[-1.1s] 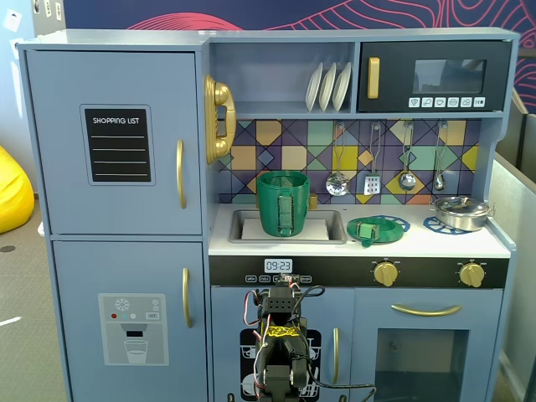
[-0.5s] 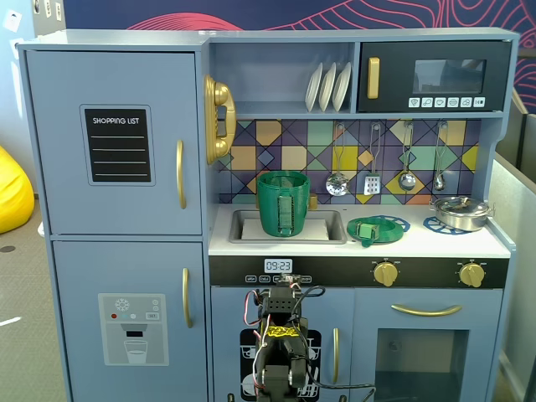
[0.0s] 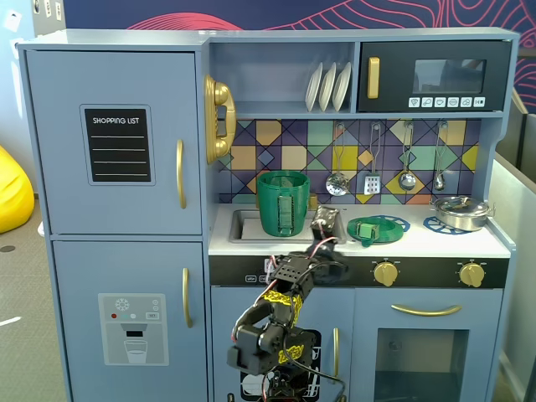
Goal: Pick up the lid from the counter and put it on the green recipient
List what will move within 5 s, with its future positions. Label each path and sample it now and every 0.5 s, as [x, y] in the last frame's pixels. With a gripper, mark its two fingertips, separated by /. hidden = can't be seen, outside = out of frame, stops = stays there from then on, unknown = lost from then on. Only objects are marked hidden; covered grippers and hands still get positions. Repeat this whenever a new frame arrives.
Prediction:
green plastic lid: [375, 230] [375, 230] [375, 230] [375, 230] [370, 215] [334, 174] [294, 159] [282, 163] [282, 173] stops
black robot gripper: [329, 253]/[343, 255] [342, 243]/[358, 245] [354, 233]/[374, 235] [362, 229]/[377, 231] [357, 214]/[372, 216] [323, 175]/[338, 176] [287, 161]/[302, 162] [277, 165]/[293, 165] [279, 174]/[294, 174] [277, 178]/[300, 178] [278, 218]/[298, 218]

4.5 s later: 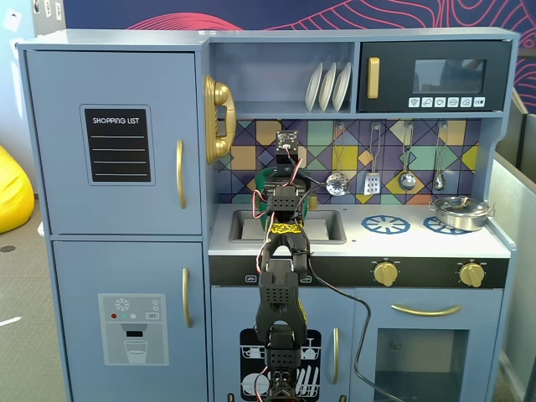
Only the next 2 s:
black robot gripper: [277, 178]/[300, 178] [278, 218]/[298, 218] [280, 258]/[296, 258] [281, 300]/[290, 300] [281, 300]/[290, 300]

